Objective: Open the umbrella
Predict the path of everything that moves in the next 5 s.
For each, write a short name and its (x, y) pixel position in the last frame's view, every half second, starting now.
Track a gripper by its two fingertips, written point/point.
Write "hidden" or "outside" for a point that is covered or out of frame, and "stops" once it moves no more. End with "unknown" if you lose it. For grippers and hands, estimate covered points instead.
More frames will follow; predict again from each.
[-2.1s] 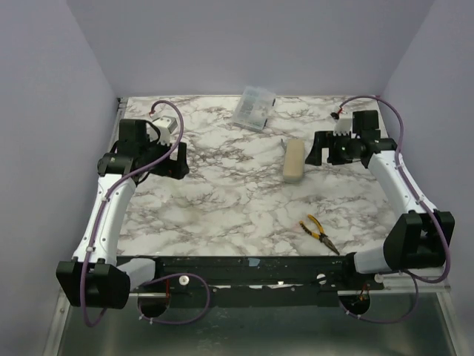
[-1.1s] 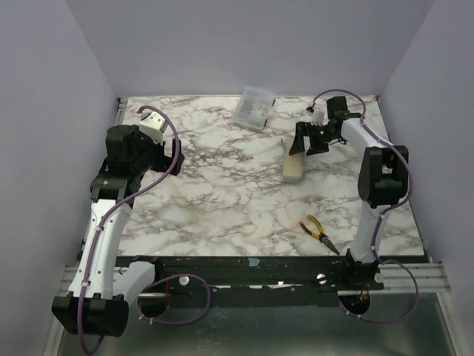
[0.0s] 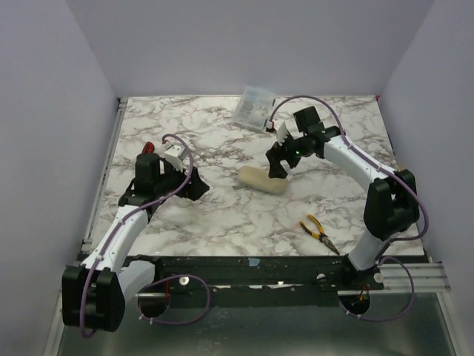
robot's left gripper: (192, 179)/(209, 187) (197, 177)/(210, 182) (205, 179)/(211, 181) (220, 177)/(224, 178) (230, 181)/(234, 182) (236, 181)/(240, 182) (230, 177)/(234, 178) (230, 185)/(232, 185) (235, 193)/(238, 194) (236, 192)/(238, 192) (235, 190)/(235, 190)
robot's right gripper: (269, 176)/(280, 159) (268, 186)/(278, 167) (267, 190)/(276, 172) (269, 197)/(276, 179) (269, 196)/(275, 182) (268, 196)/(273, 182) (269, 198)/(273, 184) (269, 200)/(271, 186) stops

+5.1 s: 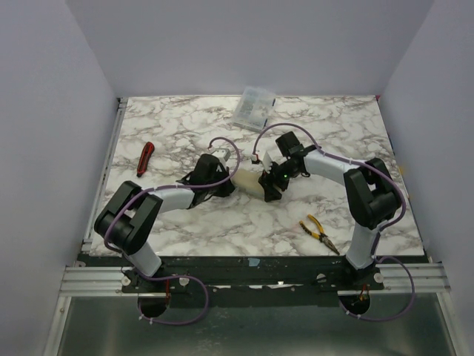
robot's left gripper: (234, 189)/(234, 189) (232, 187)/(233, 187) (236, 188)/(240, 189) (239, 187)/(239, 187) (237, 185)/(237, 185) (225, 181)/(225, 181) (222, 178)/(223, 178) (218, 175)/(230, 177) (218, 179)/(228, 180) (222, 182)/(229, 184) (230, 181)/(235, 183)
robot's right gripper: (266, 201)/(270, 188) (266, 201)/(270, 188) (265, 200)/(269, 189) (265, 201)/(270, 189) (265, 201)/(270, 190) (267, 200)/(272, 188) (270, 199)/(278, 183) (274, 195)/(284, 175) (269, 199)/(273, 181) (268, 194)/(271, 181) (268, 193)/(270, 182)

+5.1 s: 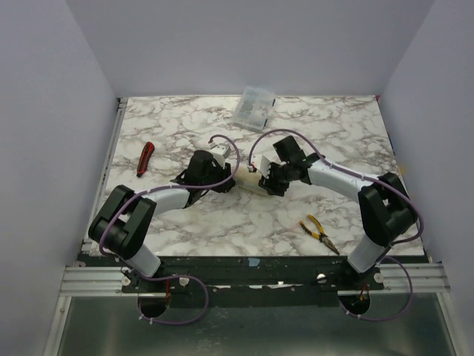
beige zippered umbrella case: (255, 181) (254, 180) (254, 180) (254, 181) (255, 184) (258, 187) (260, 187) (264, 186) (269, 184) stops
robot's left gripper: (231, 181)/(236, 183) (234, 178)/(236, 179) (231, 177)/(231, 177) (228, 178)/(228, 178) (232, 186)/(232, 186) (235, 192)/(235, 192) (237, 194)/(237, 194) (242, 197)/(242, 197) (254, 202)/(254, 202) (260, 204)/(260, 204) (257, 197)/(257, 197)
robot's right gripper: (268, 193)/(270, 182) (270, 192)/(272, 182) (271, 192)/(273, 181) (271, 193)/(272, 182) (277, 194)/(275, 182) (280, 190)/(273, 181) (279, 190)/(275, 166) (281, 178)/(296, 163) (271, 186)/(288, 186) (270, 192)/(279, 193) (271, 193)/(277, 193)

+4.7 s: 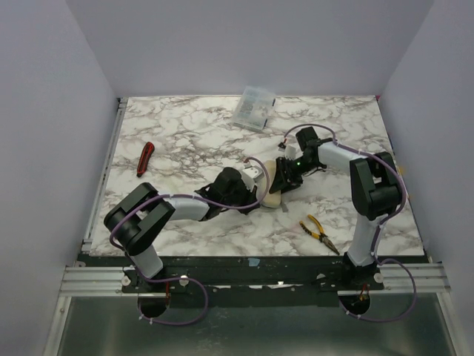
beige zippered umbrella case: (271, 184) (270, 185) (267, 172) (265, 173) (266, 173) (267, 186) (270, 188) stops
robot's left gripper: (259, 205)/(259, 205) (255, 184)/(255, 185) (248, 186)/(252, 189) (243, 184)/(255, 194) (250, 181)/(256, 189) (253, 194)/(257, 201) (258, 198)/(258, 198) (259, 198)/(260, 200) (259, 199)/(263, 205) (260, 202)/(263, 205) (262, 202)/(262, 202)
robot's right gripper: (272, 193)/(277, 193) (271, 193)/(277, 193) (269, 179)/(277, 175) (271, 184)/(282, 179) (270, 185)/(276, 183) (273, 198)/(277, 197) (274, 200)/(278, 199) stops

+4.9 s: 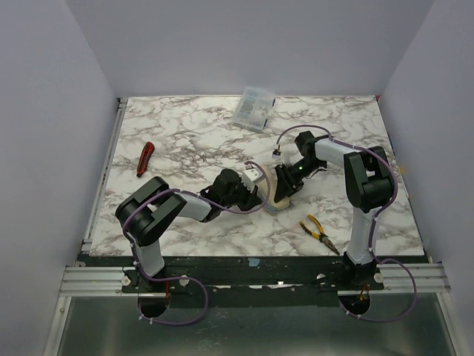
beige zippered umbrella case: (273, 189) (269, 189) (270, 189) (272, 190) (273, 190) (273, 190) (271, 191) (270, 180) (269, 176) stops
robot's left gripper: (262, 201)/(262, 202) (257, 197)/(258, 197) (254, 195)/(256, 197) (262, 198)/(265, 204) (264, 198)/(264, 198) (260, 194)/(260, 194) (246, 178)/(246, 178) (248, 185)/(248, 185) (258, 194)/(258, 194) (262, 193)/(262, 193) (264, 196)/(264, 196)
robot's right gripper: (275, 201)/(280, 200) (276, 201)/(280, 200) (276, 202)/(280, 201) (276, 202)/(280, 201) (277, 202)/(282, 201) (278, 203)/(283, 201) (281, 204)/(284, 201) (279, 175)/(287, 162) (275, 176)/(290, 170) (267, 177)/(284, 181) (269, 180)/(276, 184)

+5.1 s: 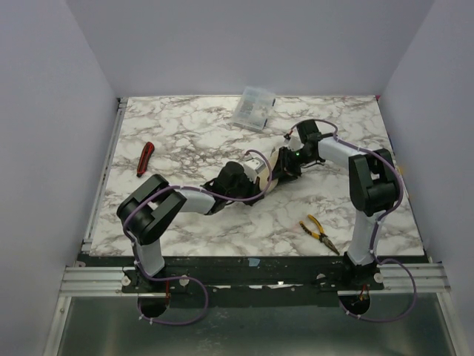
beige zippered umbrella case: (270, 173) (271, 174) (272, 176) (272, 182) (275, 188) (277, 190) (278, 192) (278, 193) (278, 193) (276, 192) (274, 191)
robot's left gripper: (263, 196)/(264, 196) (252, 190)/(252, 190) (252, 190)/(252, 190) (249, 189)/(249, 189) (251, 201)/(255, 208) (264, 208)/(266, 216) (266, 211)/(266, 211) (263, 194)/(263, 194) (262, 173)/(262, 173) (239, 166)/(253, 176) (239, 169)/(252, 181)
robot's right gripper: (270, 181)/(275, 183) (273, 182)/(273, 182) (273, 183)/(274, 183) (278, 190)/(278, 190) (281, 196)/(281, 196) (283, 198)/(283, 198) (284, 200)/(284, 200) (285, 201)/(285, 200) (285, 202)/(285, 202) (280, 194)/(286, 193) (276, 187)/(281, 187)

